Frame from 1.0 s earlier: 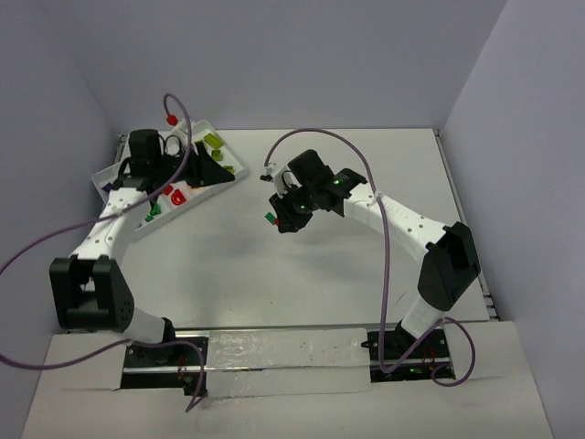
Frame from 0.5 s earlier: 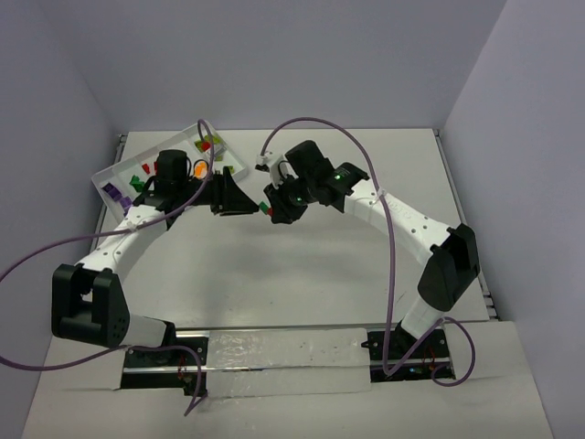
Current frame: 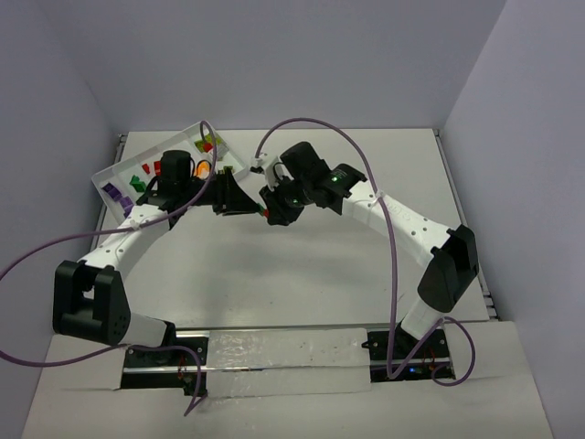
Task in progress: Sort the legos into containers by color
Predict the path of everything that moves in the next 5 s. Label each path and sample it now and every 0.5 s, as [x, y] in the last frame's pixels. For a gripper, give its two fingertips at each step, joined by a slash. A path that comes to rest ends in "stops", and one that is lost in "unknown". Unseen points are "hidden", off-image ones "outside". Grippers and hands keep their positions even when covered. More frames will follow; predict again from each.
small green lego brick: [261, 210] [253, 210] [214, 204] [141, 177] [121, 170] [122, 174] [125, 177] hidden hidden [125, 177] [125, 177]
small red lego brick: [268, 214] [268, 215] [268, 215] [267, 216] [268, 215] [267, 215] [264, 213] [259, 209] [256, 209] [253, 212] [251, 213]
robot's left gripper: [256, 209]/[260, 207] [259, 209]/[259, 209] [225, 207]/[227, 207] [132, 177]/[134, 177] [116, 169]/[118, 168] [121, 173]/[125, 172] [123, 159]/[133, 156] [212, 186]/[218, 182] [246, 210]/[252, 205] [250, 210]/[254, 207] [253, 209]/[255, 207]
robot's right gripper: [269, 222]/[272, 218] [269, 223]/[272, 219] [269, 223]/[272, 219] [269, 224]/[271, 220] [270, 223]/[272, 219] [270, 222]/[272, 219] [267, 222]/[269, 219] [261, 218]/[263, 214] [255, 218]/[257, 214] [254, 219]/[256, 215] [252, 222]/[254, 218]

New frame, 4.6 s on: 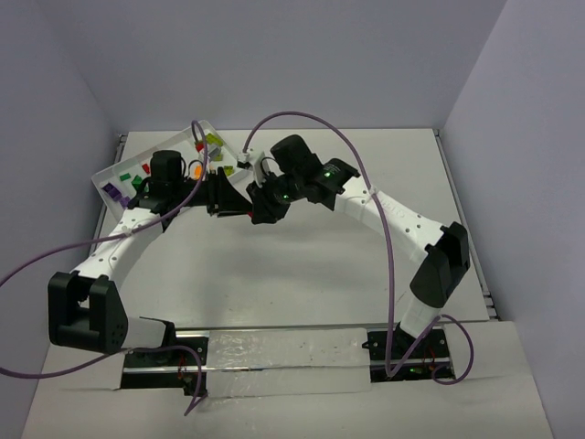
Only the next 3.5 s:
small red lego brick: [251, 214] [251, 213] [250, 212] [184, 176] [170, 176] stops
robot's left gripper: [251, 210]/[255, 207] [253, 209]/[255, 207] [254, 209]/[255, 208] [217, 184]/[218, 183] [163, 175]/[165, 175] [154, 167]/[156, 167] [150, 165]/[162, 163] [158, 147]/[186, 148]
robot's right gripper: [252, 221]/[255, 217] [252, 222]/[254, 218] [254, 219]/[256, 215] [250, 226]/[266, 202] [280, 204]/[298, 185] [291, 198]/[311, 182] [291, 198]/[311, 182] [315, 183]/[340, 173]

